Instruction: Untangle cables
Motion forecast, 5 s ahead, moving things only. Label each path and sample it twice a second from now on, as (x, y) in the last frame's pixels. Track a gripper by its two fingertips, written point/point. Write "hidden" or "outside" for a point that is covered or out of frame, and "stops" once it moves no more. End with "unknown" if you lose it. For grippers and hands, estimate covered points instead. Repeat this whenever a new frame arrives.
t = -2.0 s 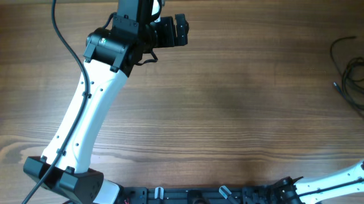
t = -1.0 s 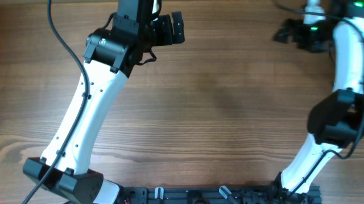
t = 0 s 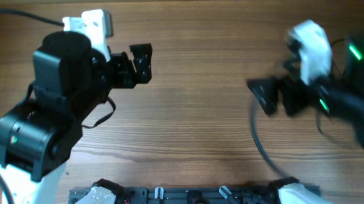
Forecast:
robot's left gripper: (110, 50)/(149, 48) (107, 55)/(147, 53) (107, 57)/(147, 56) (107, 60)/(147, 59) (106, 60)/(147, 61) stops
robot's right gripper: (252, 86)/(288, 69) (338, 194)/outside outside outside outside (281, 151)/(337, 140) (258, 114)/(298, 98) (256, 108)/(289, 98) (259, 107)/(291, 102) (257, 109)/(287, 104) (255, 108)/(286, 102)

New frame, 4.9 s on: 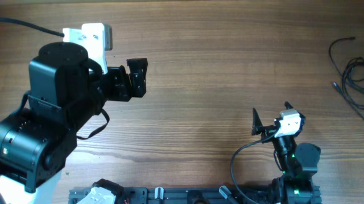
robot's left gripper: (107, 60)/(145, 62) (104, 61)/(139, 62) (51, 116)/(88, 119) (18, 186)/(53, 186) (68, 139)/(98, 130) (108, 99)/(138, 100) (96, 92)/(129, 98) (91, 98)/(123, 102) (101, 105)/(129, 106) (103, 108)/(131, 108) (103, 108)/(131, 108)

